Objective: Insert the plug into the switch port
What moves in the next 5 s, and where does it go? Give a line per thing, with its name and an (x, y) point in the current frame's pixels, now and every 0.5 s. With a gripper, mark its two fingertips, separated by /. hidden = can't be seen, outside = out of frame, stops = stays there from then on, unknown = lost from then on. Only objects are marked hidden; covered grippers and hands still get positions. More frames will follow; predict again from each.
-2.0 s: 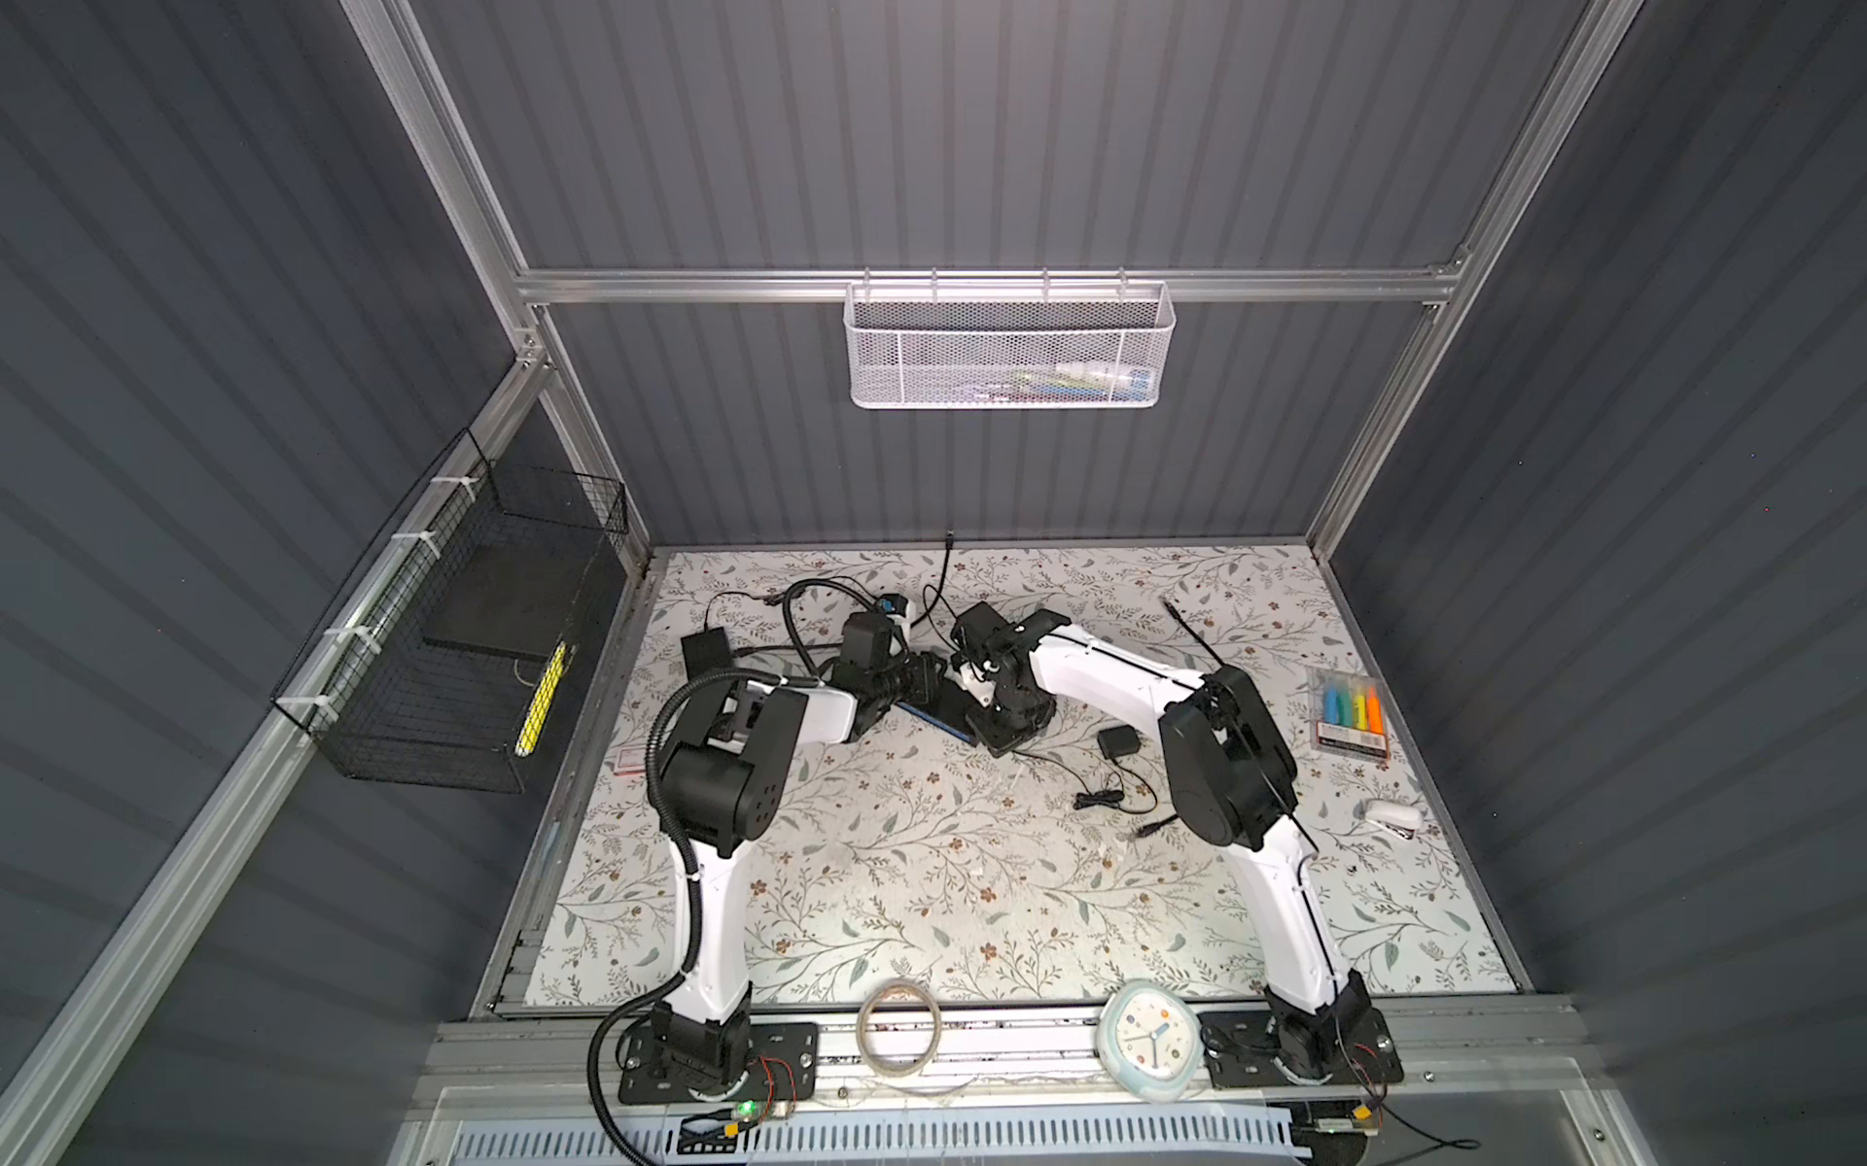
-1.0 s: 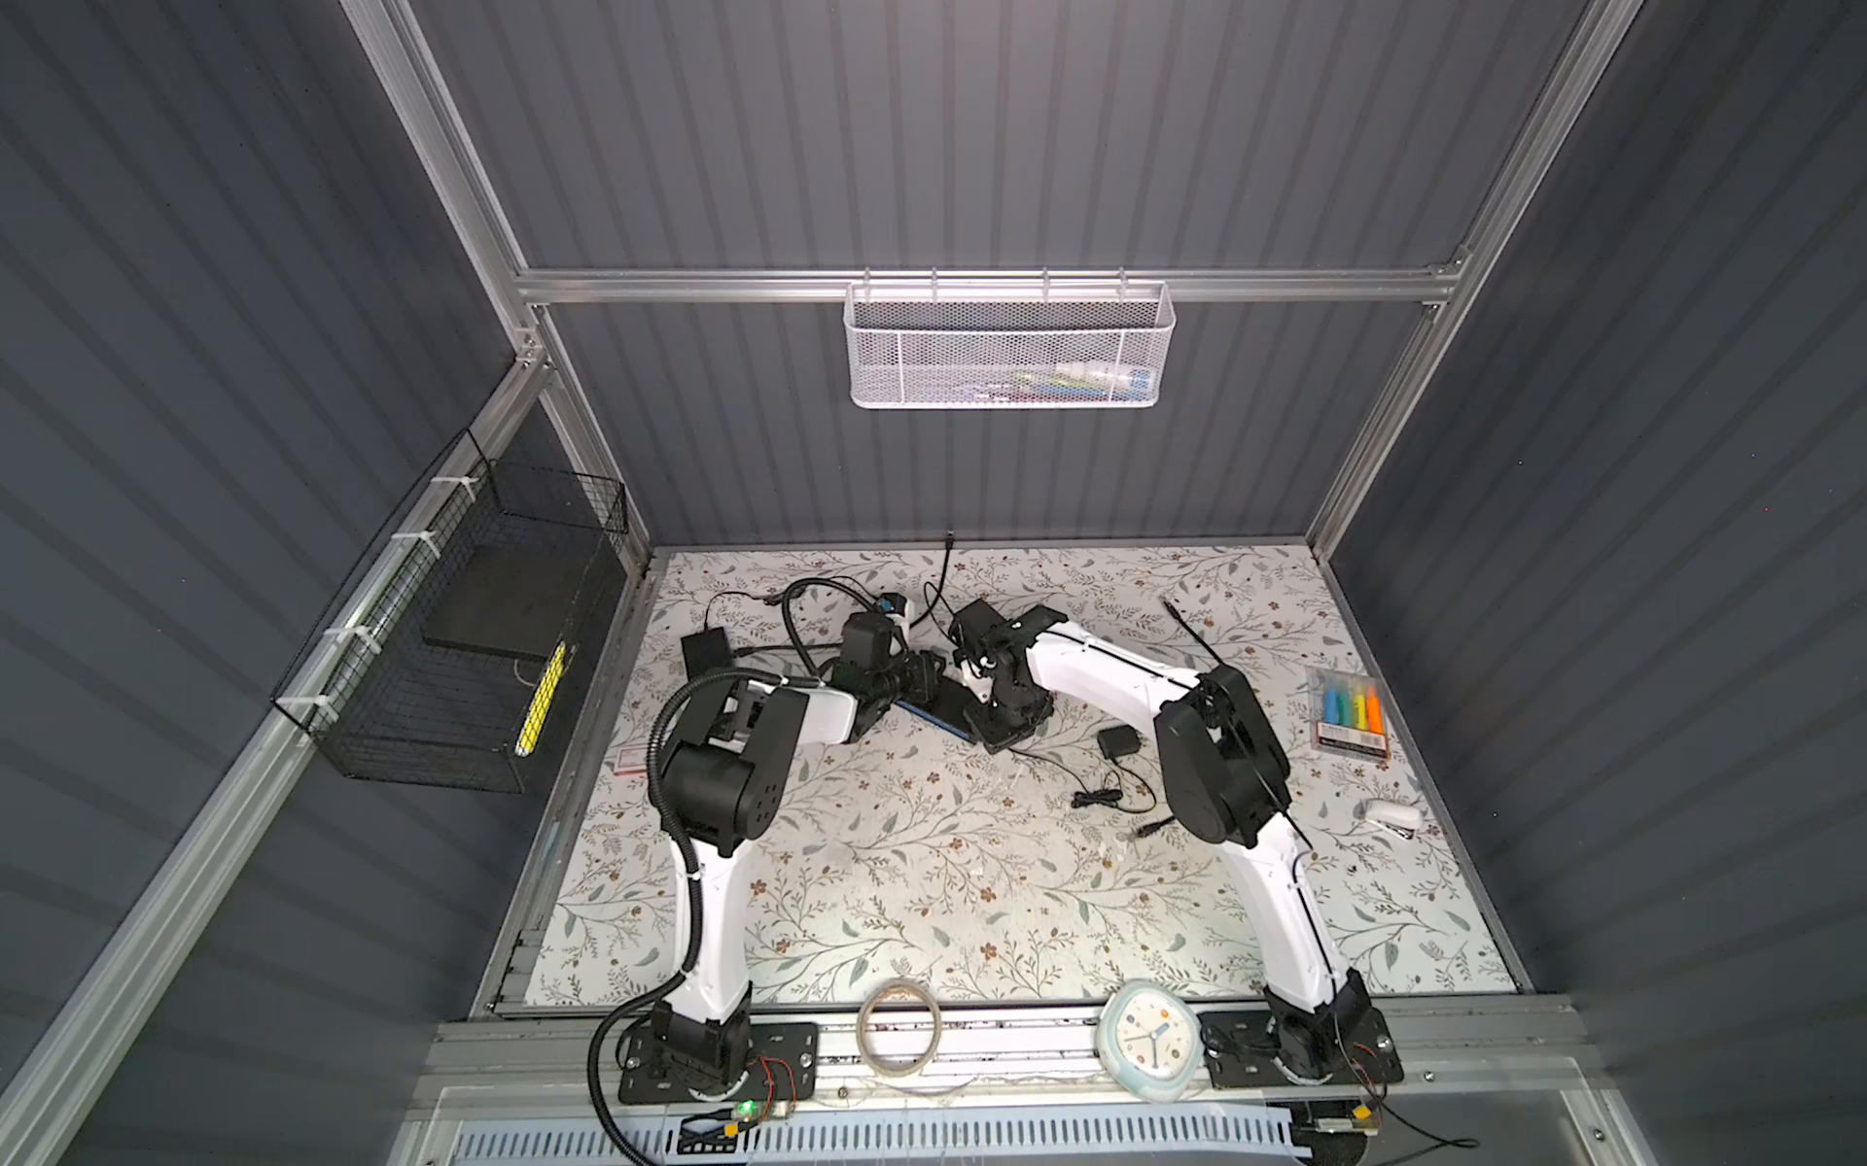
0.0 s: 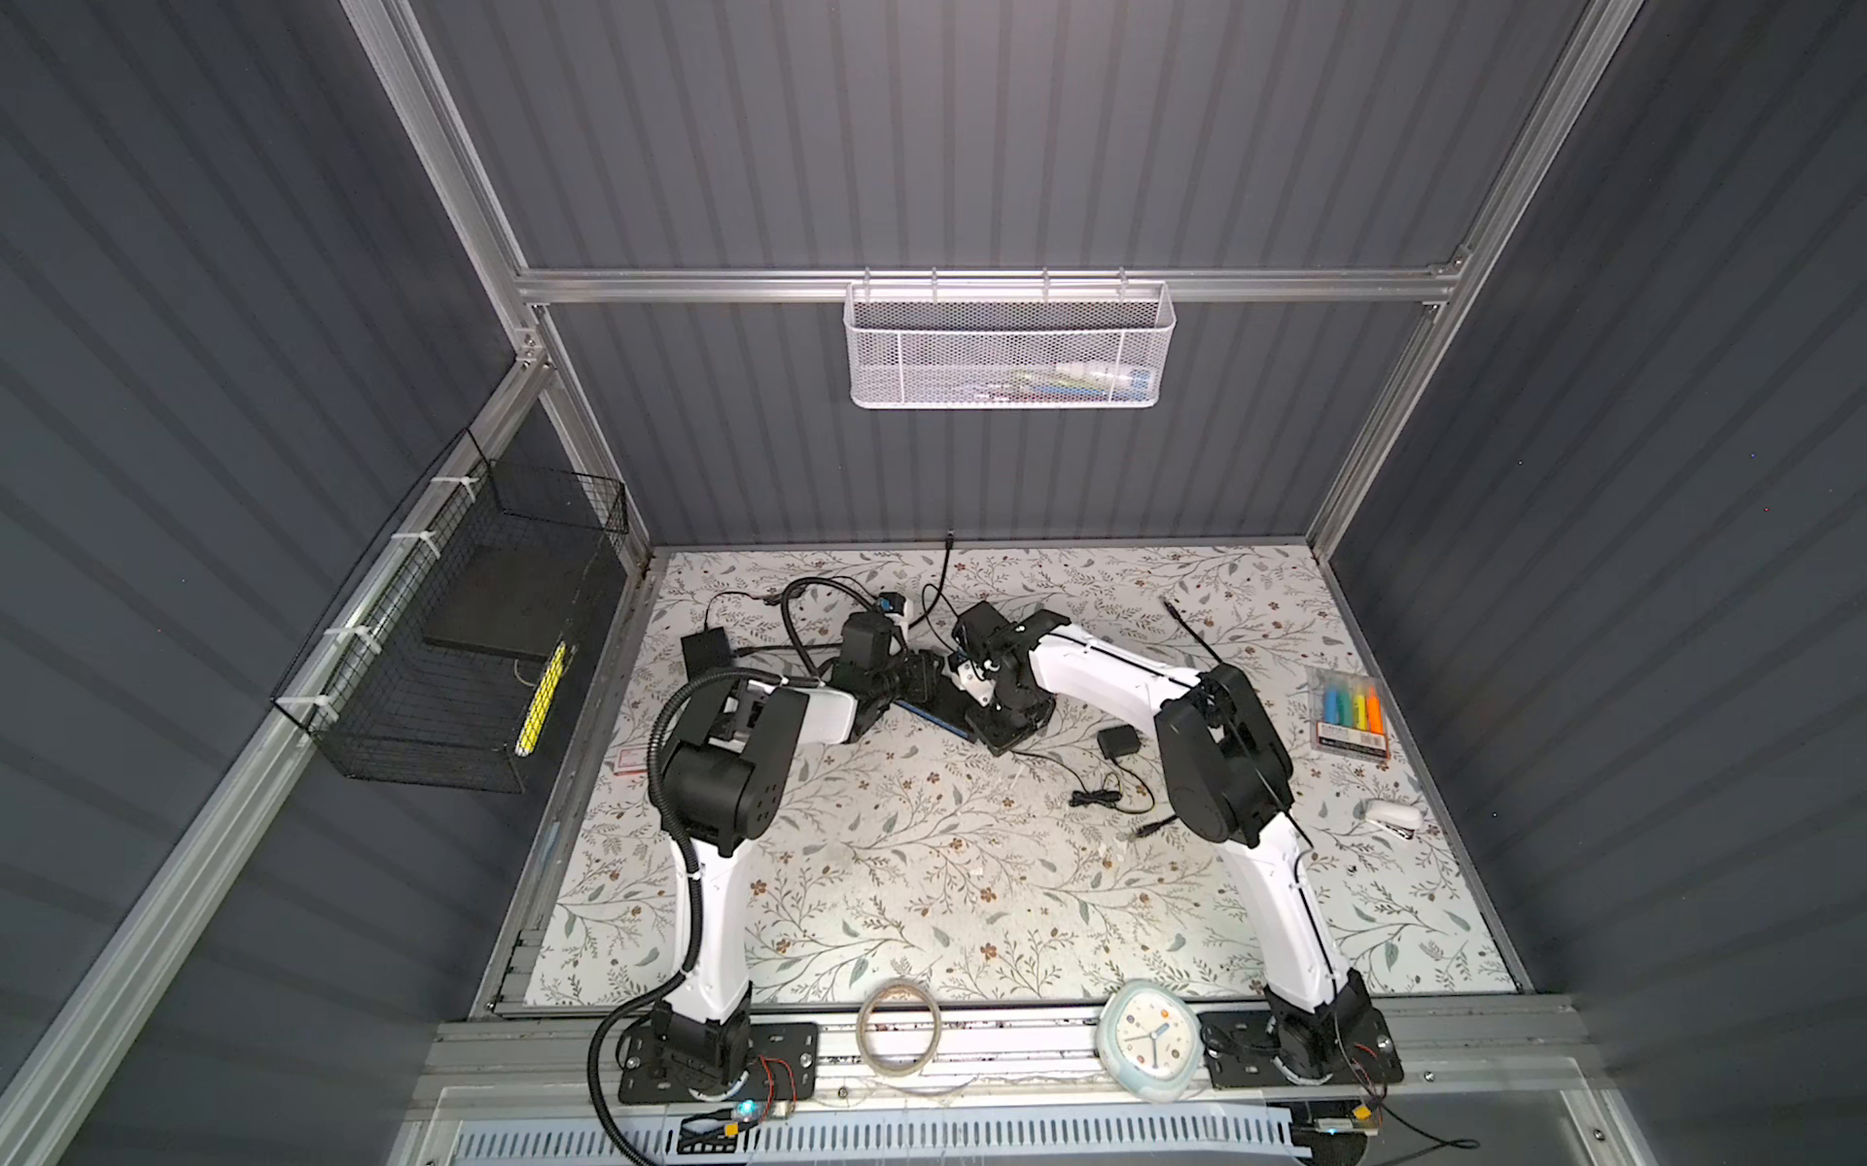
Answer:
black network switch: (945, 703) (945, 703) (945, 703) (943, 703) (942, 703) (942, 701) (962, 717) (966, 732) (953, 737) (941, 740) (934, 738)
robot's left gripper: (917, 667)/(946, 667) (917, 666)/(946, 667) (918, 666)/(946, 667) (917, 664)/(946, 665) (917, 663)/(946, 665) (916, 661)/(945, 662) (921, 668)/(950, 669) (913, 693)/(948, 694) (891, 689)/(928, 688) (866, 708)/(904, 706) (858, 698)/(895, 698)
robot's right gripper: (994, 746)/(996, 745) (994, 743)/(996, 742) (993, 744)/(995, 743) (992, 742)/(994, 741) (991, 741)/(992, 740) (990, 736)/(991, 735) (979, 736)/(992, 726) (1020, 723)/(1042, 717) (993, 729)/(1013, 733) (973, 720)/(988, 725) (1021, 717)/(1034, 708)

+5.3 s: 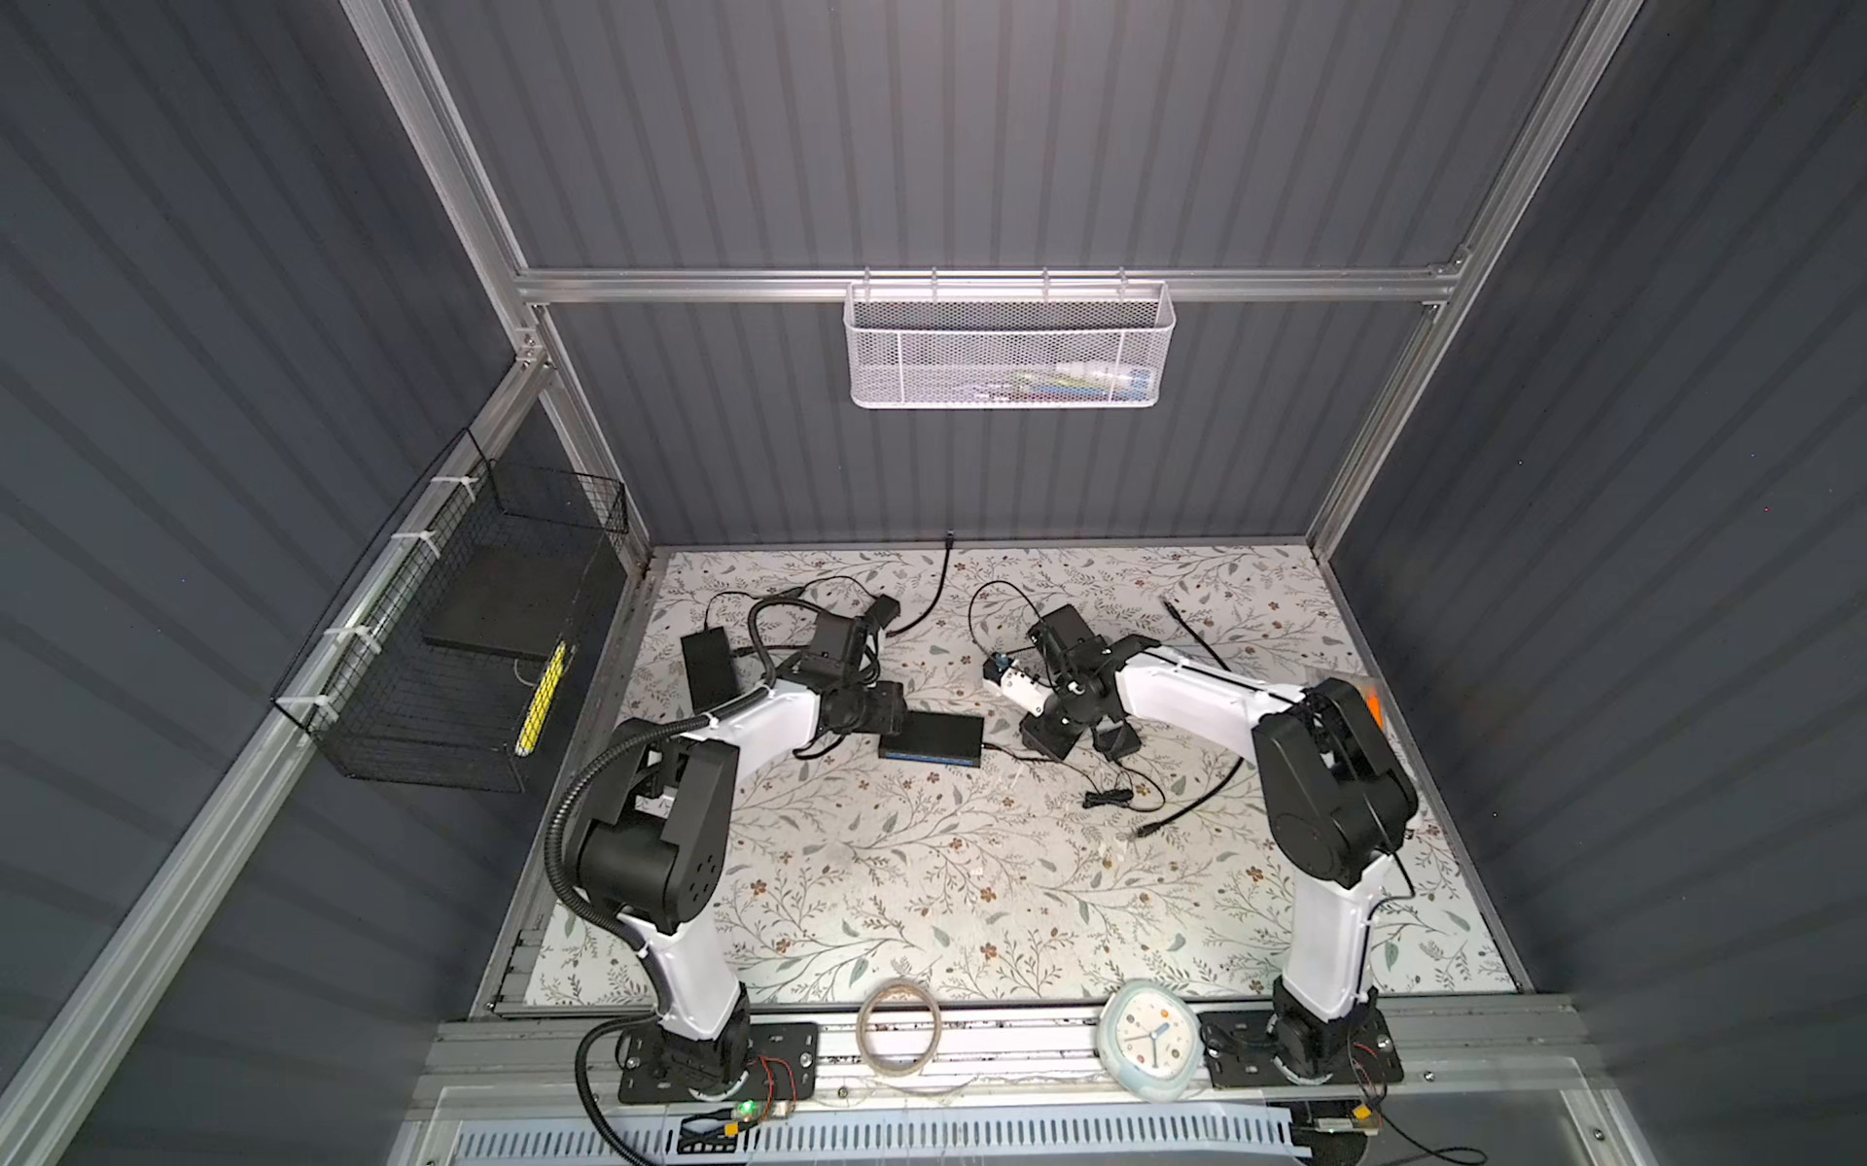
robot's left gripper: (867, 709)/(903, 710) (876, 721)/(910, 722) (880, 723)/(912, 723) (882, 719)/(912, 719) (884, 715)/(914, 716) (887, 709)/(916, 708) (877, 721)/(909, 720) (878, 722)/(909, 719) (877, 718)/(907, 715) (868, 718)/(904, 714) (850, 644)/(893, 641)
robot's right gripper: (1028, 747)/(1035, 737) (1001, 755)/(1005, 747) (1001, 760)/(1003, 757) (997, 759)/(998, 757) (997, 758)/(997, 756) (988, 770)/(989, 768) (987, 767)/(988, 765) (989, 761)/(989, 760) (984, 759)/(985, 757) (1000, 753)/(1011, 736) (1124, 822)/(1136, 798)

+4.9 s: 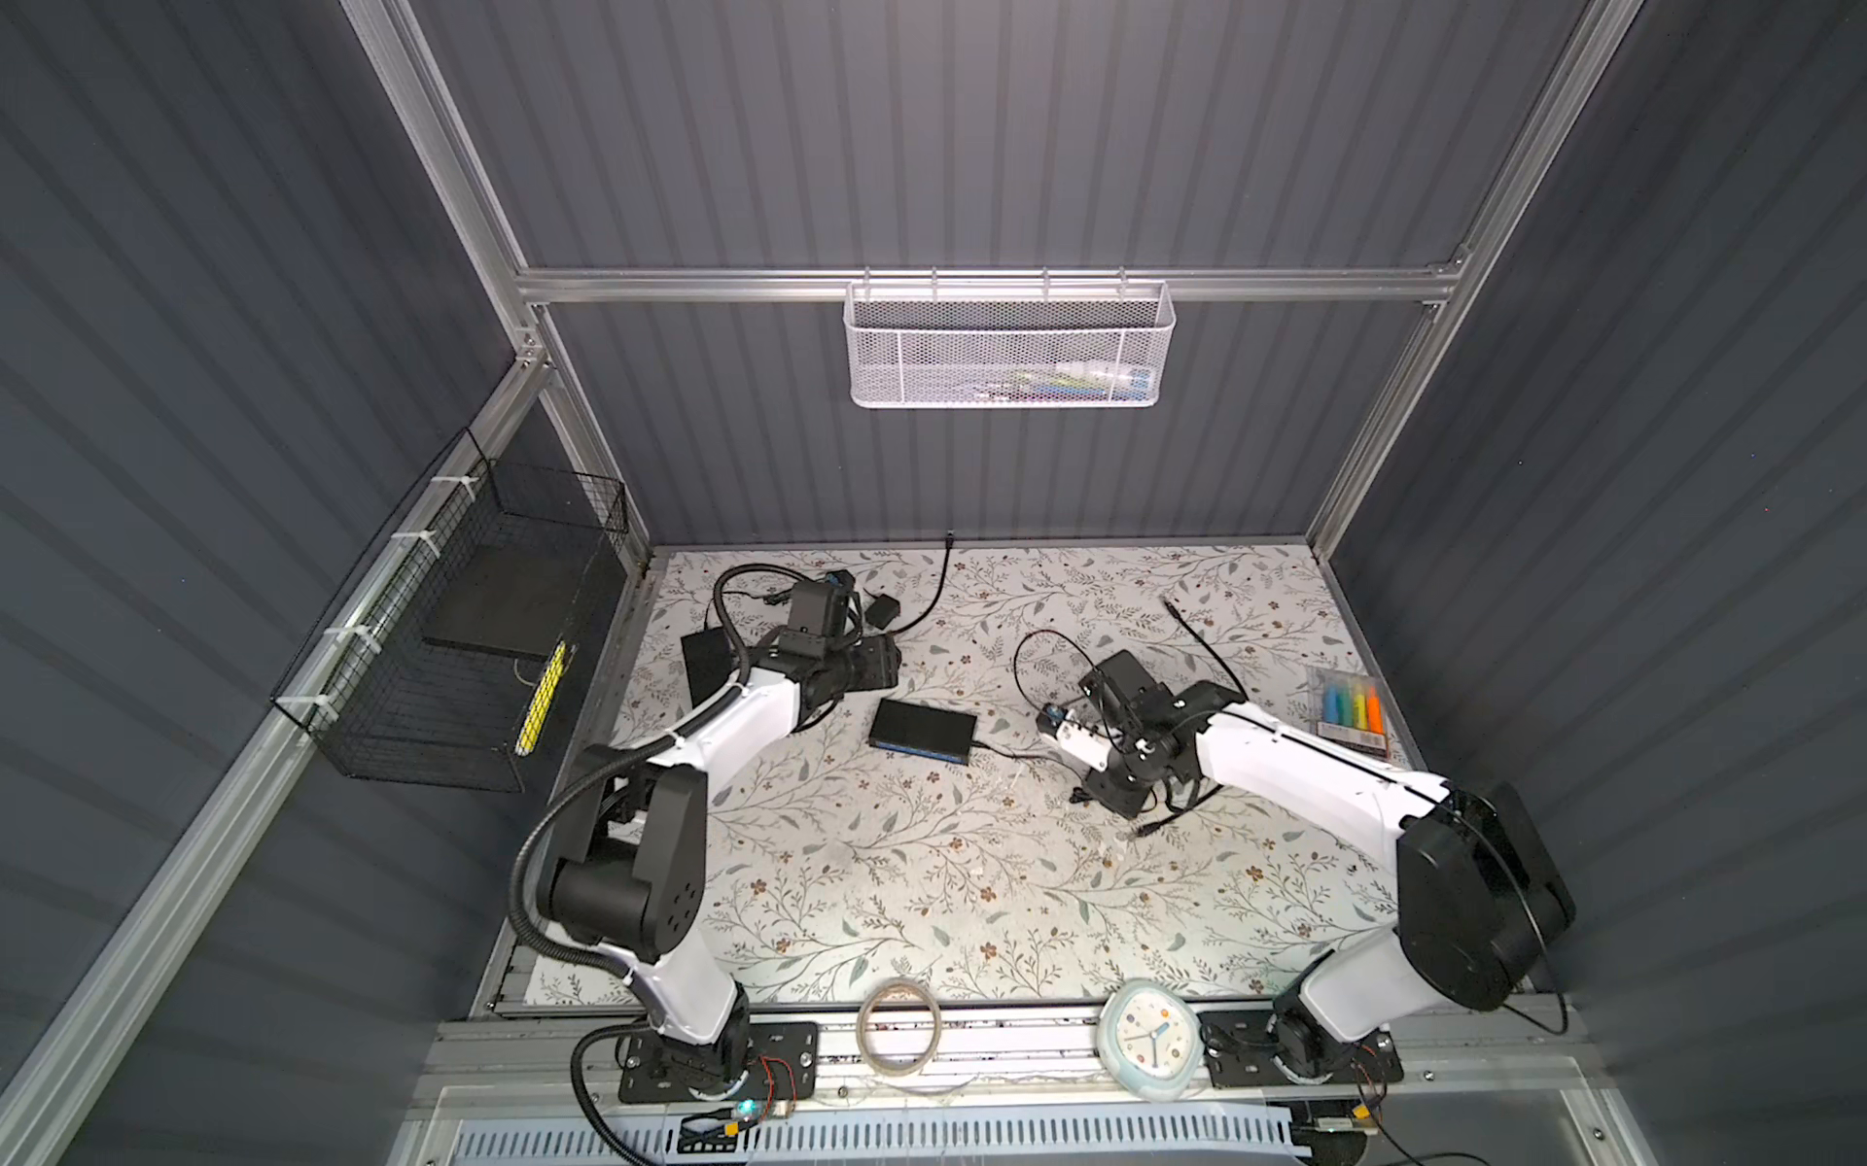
black ethernet cable: (1234, 726) (1234, 726) (1234, 726) (1234, 726) (1234, 726) (1203, 718) (1151, 704) (1100, 691) (1082, 691) (1065, 691) (1062, 692)
robot's left gripper: (855, 661)/(897, 656) (835, 644)/(880, 642) (824, 655)/(871, 654) (827, 675)/(873, 674) (827, 675)/(873, 675) (825, 675)/(871, 675) (831, 673)/(876, 674) (911, 685)/(948, 693) (959, 674)/(992, 684) (999, 667)/(1004, 669) (1005, 653)/(1007, 654)
robot's right gripper: (1100, 798)/(1112, 776) (1136, 826)/(1145, 800) (1135, 825)/(1143, 802) (1168, 833)/(1177, 805) (1165, 852)/(1171, 827) (1157, 844)/(1160, 833) (1094, 754)/(1096, 749) (1008, 655)/(1011, 651) (990, 624)/(992, 622) (998, 618)/(1000, 617) (1035, 617)/(1051, 613)

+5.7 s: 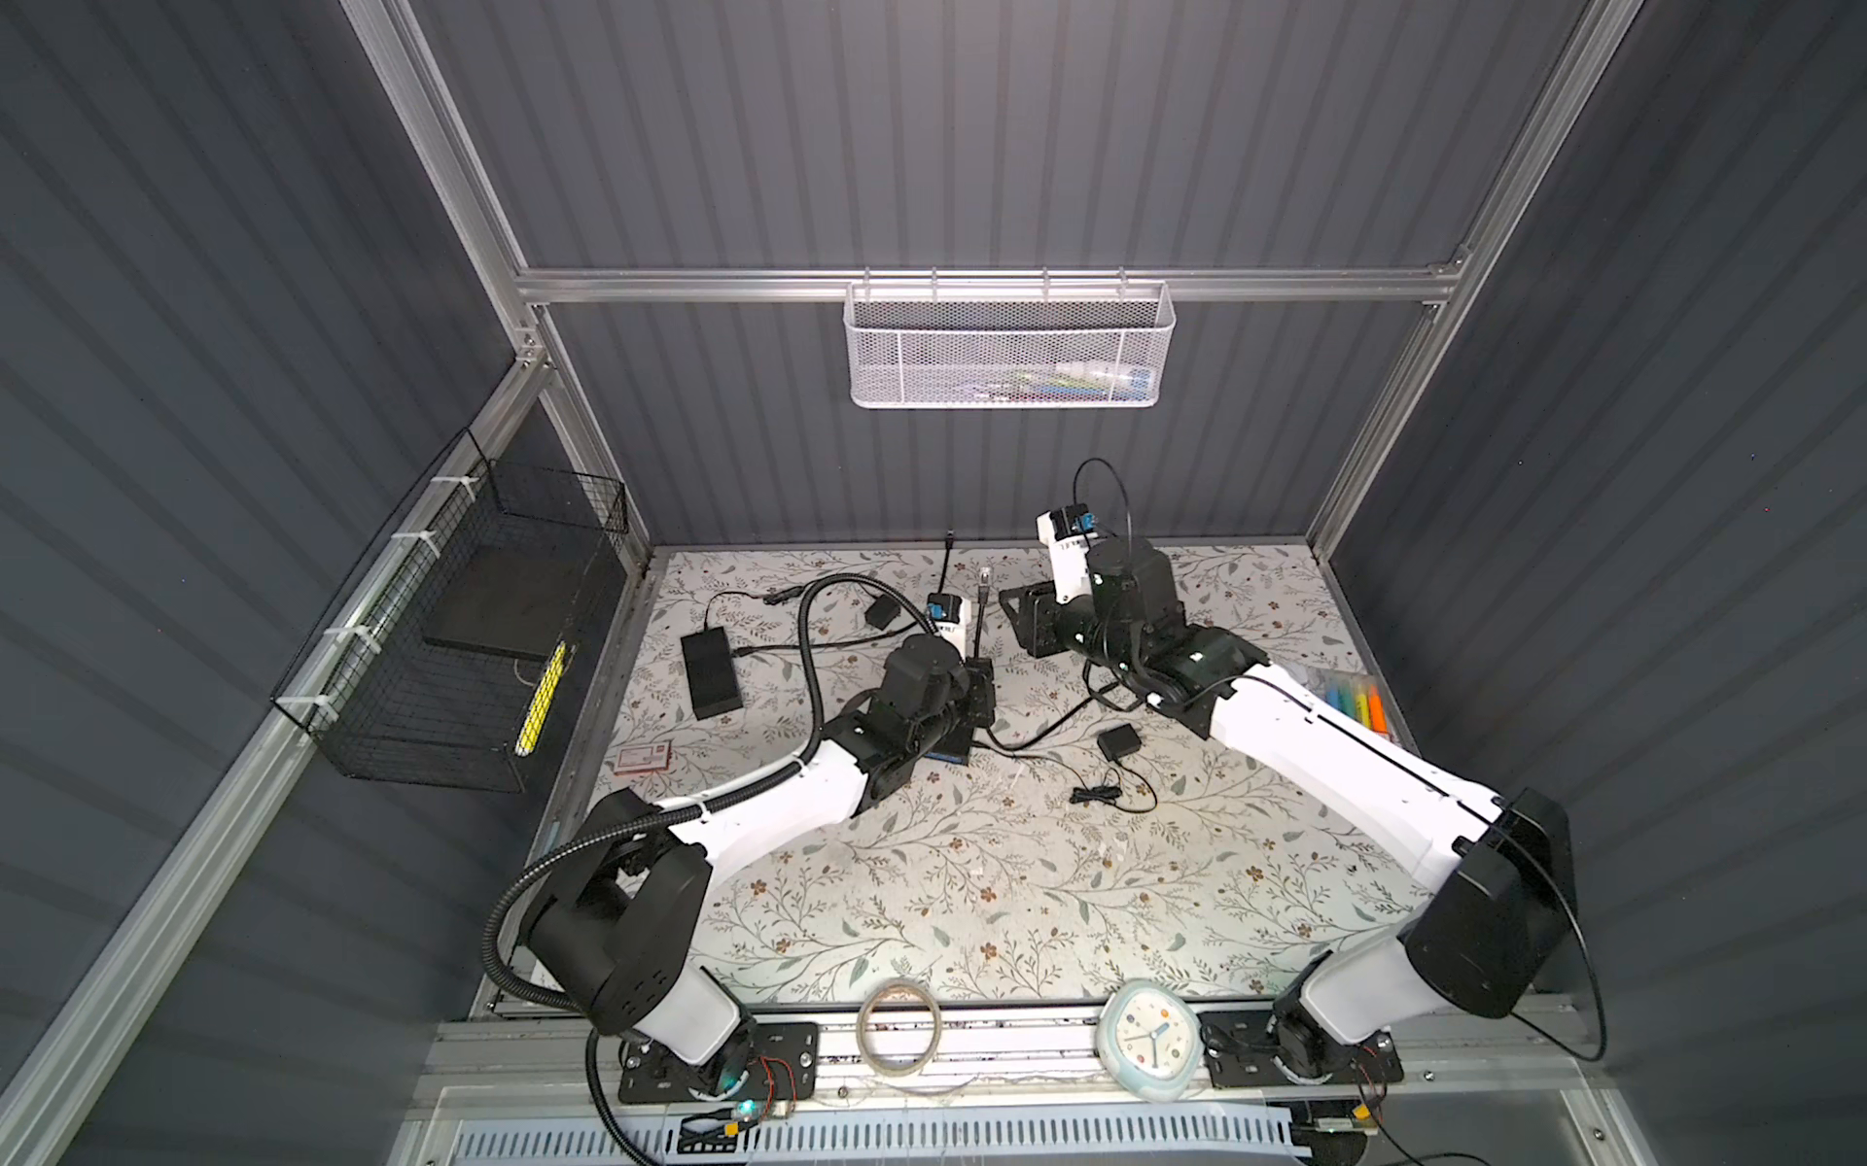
black ethernet cable: (1059, 694) (1059, 700) (1060, 700) (1065, 701) (1102, 707) (1110, 722) (1109, 739) (1101, 742) (1087, 733) (1098, 730) (1114, 732)
robot's left gripper: (985, 664)/(988, 664) (987, 663)/(990, 664) (991, 669)/(994, 669) (981, 667)/(1004, 669) (811, 643)/(860, 631) (830, 709)/(876, 701) (839, 701)/(881, 691) (844, 708)/(885, 697) (834, 740)/(874, 723) (790, 679)/(833, 660) (823, 698)/(860, 685)
robot's right gripper: (1000, 598)/(1032, 591) (984, 611)/(1009, 606) (978, 608)/(1002, 605) (982, 607)/(990, 606) (1039, 644)/(1046, 641) (1008, 743)/(1013, 739) (990, 737)/(996, 733) (979, 724)/(985, 720) (942, 707)/(947, 704) (981, 622)/(986, 617) (1020, 747)/(1024, 741)

